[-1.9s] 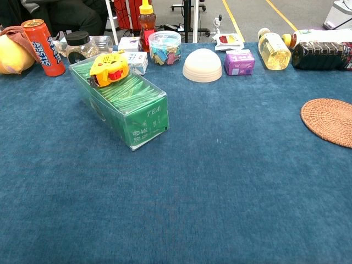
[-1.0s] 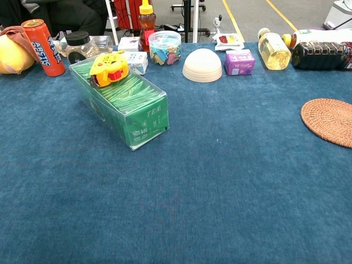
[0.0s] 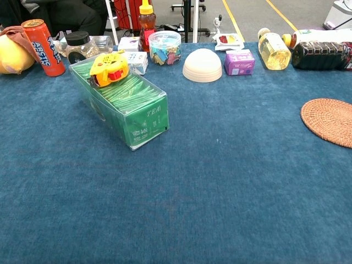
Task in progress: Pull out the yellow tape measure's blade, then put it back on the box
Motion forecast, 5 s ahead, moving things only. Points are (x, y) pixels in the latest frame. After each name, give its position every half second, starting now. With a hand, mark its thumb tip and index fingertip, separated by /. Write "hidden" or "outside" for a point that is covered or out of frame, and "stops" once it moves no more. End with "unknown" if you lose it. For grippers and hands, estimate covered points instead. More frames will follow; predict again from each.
yellow tape measure: (109, 69) (109, 69) (109, 69) (114, 67) (117, 68) (117, 68) (118, 68) (120, 67) (122, 66) (124, 56) (133, 47)
left robot hand: outside (29, 68)/(52, 30) (71, 71)/(95, 30) (99, 75)/(122, 34) (110, 75)/(133, 34) (104, 72)/(129, 34) (108, 74)/(136, 41) (113, 76)/(132, 53) (116, 75)/(131, 54) (117, 66)/(133, 44) (125, 58)/(144, 34)

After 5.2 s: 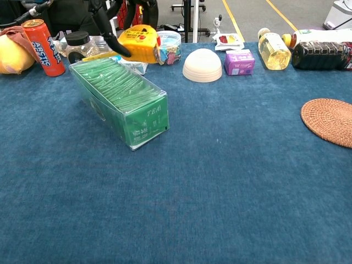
yellow tape measure: (139, 45) (174, 45) (203, 44) (219, 45) (226, 48) (232, 50) (229, 52) (226, 53) (222, 53) (217, 52) (215, 51)
left robot hand: (130, 55)/(150, 30) (166, 55)/(186, 30) (195, 54)/(213, 29) (213, 55)/(228, 31) (221, 58)/(234, 33) (227, 60)/(240, 36) (224, 62)/(236, 39) (221, 62)/(233, 39) (216, 62)/(228, 39) (211, 61)/(223, 38) (208, 60)/(220, 38)
right robot hand: outside (320, 52)/(328, 3) (277, 58)/(294, 12) (255, 60)/(277, 15) (245, 61)/(268, 18) (241, 61)/(264, 19) (240, 61)/(265, 21) (242, 60)/(267, 21) (249, 56)/(272, 21) (258, 52)/(272, 32) (264, 50)/(269, 48)

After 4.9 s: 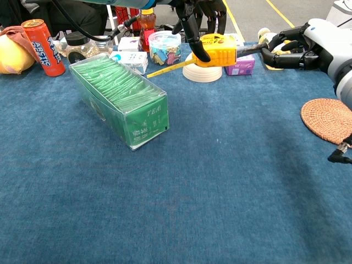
yellow tape measure: (216, 51) (215, 53) (215, 56) (208, 56) (177, 46) (138, 38) (97, 34) (103, 34) (148, 40) (172, 40) (160, 38)
left robot hand: (208, 60)/(220, 38) (208, 62)/(219, 40) (208, 65)/(220, 43) (200, 64)/(212, 42) (169, 54)/(184, 32) (131, 47)/(146, 26) (90, 42)/(106, 22) (96, 42)/(112, 23) (141, 49)/(156, 28) (165, 49)/(179, 27) (153, 47)/(168, 25)
right robot hand: (263, 50)/(269, 48) (266, 51)/(271, 48) (268, 52)/(272, 49) (278, 52)/(283, 48) (300, 44)/(306, 40) (333, 35)/(339, 29) (349, 33)/(351, 26) (347, 29)/(351, 24) (297, 31)/(302, 25) (274, 35)/(269, 31) (276, 39)/(285, 11)

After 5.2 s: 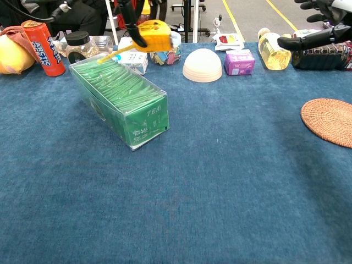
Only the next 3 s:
yellow tape measure: (152, 37) (85, 49) (94, 62) (98, 68) stops
left robot hand: (145, 46)/(161, 24) (78, 57)/(95, 36) (88, 70)/(104, 49) (91, 71)/(112, 47) (83, 50)/(111, 12) outside outside
right robot hand: (279, 41)/(296, 1) (294, 46)/(310, 3) (304, 48)/(322, 6) (313, 44)/(333, 3) (323, 40)/(348, 0) outside outside

